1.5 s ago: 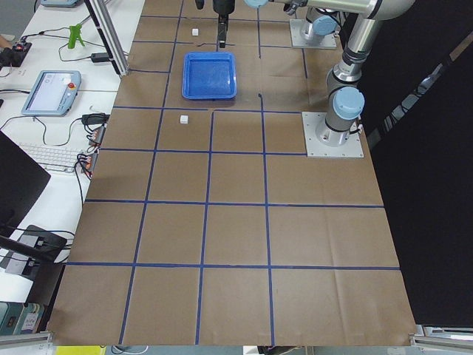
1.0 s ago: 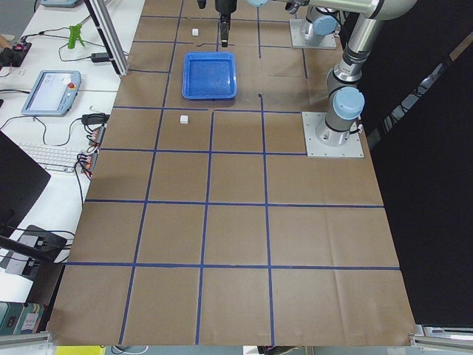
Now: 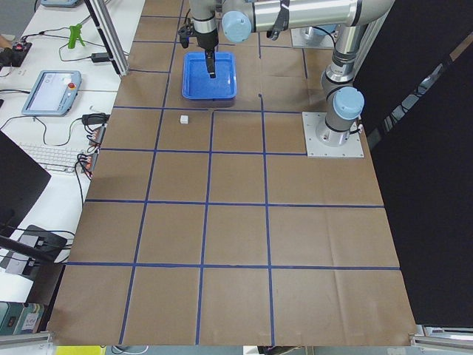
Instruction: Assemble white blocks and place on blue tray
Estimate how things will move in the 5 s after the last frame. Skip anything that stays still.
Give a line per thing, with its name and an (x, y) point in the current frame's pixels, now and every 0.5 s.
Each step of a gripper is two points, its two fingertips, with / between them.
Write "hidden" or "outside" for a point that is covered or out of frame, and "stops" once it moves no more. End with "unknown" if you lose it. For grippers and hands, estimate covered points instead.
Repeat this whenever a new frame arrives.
white block: (184, 119) (184, 119) (184, 119) (184, 119) (184, 117) (183, 113) (188, 101) (197, 84) (205, 77) (211, 71) (213, 76)
robot's left gripper: (208, 86)/(207, 71) (192, 109)/(193, 95) (186, 122)/(187, 108) (186, 126)/(187, 112) (186, 124)/(187, 115) (186, 121)/(187, 115) (187, 106)/(191, 102) (195, 85)/(201, 84) (205, 74)/(211, 75) (210, 74)/(216, 75) (211, 80)/(218, 80)
robot's right gripper: outside outside outside outside outside (200, 15)/(185, 16) (205, 26)/(190, 27) (206, 30)/(191, 30) stops

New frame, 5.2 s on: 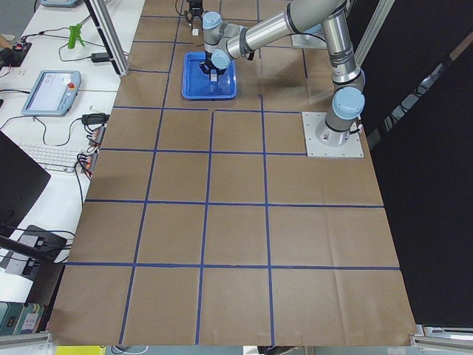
white block: (195, 32) (193, 28) (192, 24) (193, 20) (199, 35) (204, 51) (207, 59) (210, 67) (212, 72) stops
robot's left gripper: (211, 80)/(217, 80) (211, 79)/(217, 79) (206, 70)/(223, 71) (214, 60)/(233, 58) (222, 50)/(243, 47) (222, 50)/(239, 43) (229, 49)/(233, 36) stops
robot's right gripper: (203, 32)/(193, 32) (200, 32)/(194, 31) (195, 26)/(190, 26) (197, 19)/(192, 18) (205, 33)/(199, 33) (209, 52)/(203, 52) (215, 65)/(209, 65) (216, 70)/(210, 70) stops

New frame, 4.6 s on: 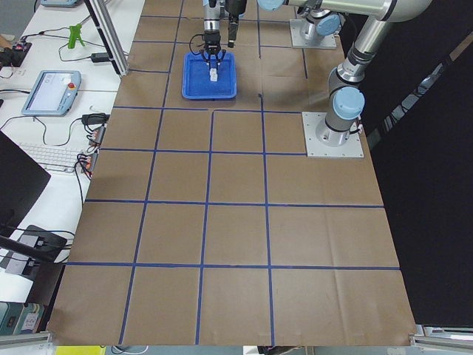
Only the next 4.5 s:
robot's right gripper: (217, 71)/(211, 71) (218, 72)/(212, 72) (219, 73)/(212, 73) (219, 73)/(212, 73) (220, 72)/(211, 72) (221, 70)/(208, 70) (219, 52)/(203, 51) (217, 29)/(204, 25) (217, 9)/(210, 1) outside

